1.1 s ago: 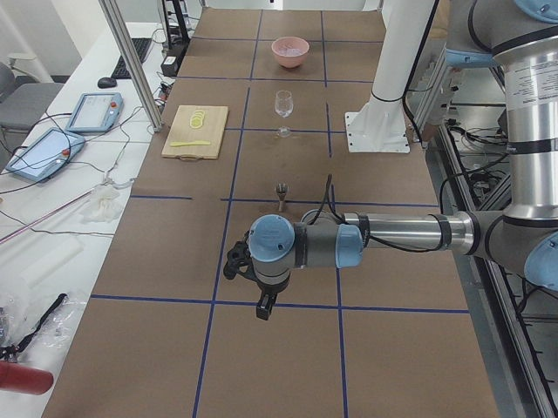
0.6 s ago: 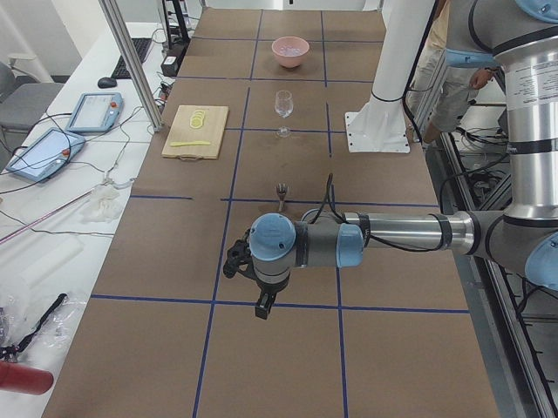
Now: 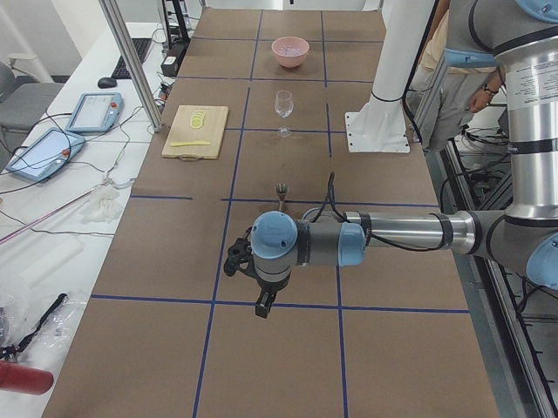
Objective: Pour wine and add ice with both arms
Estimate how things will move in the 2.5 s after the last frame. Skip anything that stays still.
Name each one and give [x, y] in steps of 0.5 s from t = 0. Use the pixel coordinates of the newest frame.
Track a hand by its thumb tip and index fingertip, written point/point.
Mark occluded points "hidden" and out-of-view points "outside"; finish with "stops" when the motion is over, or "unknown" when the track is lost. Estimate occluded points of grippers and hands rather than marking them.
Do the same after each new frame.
human hand: [466, 108]/[471, 112] [471, 124]/[475, 129] [476, 139]/[478, 145] [477, 147]/[478, 153] [473, 148]/[475, 154] [470, 148]/[471, 154]

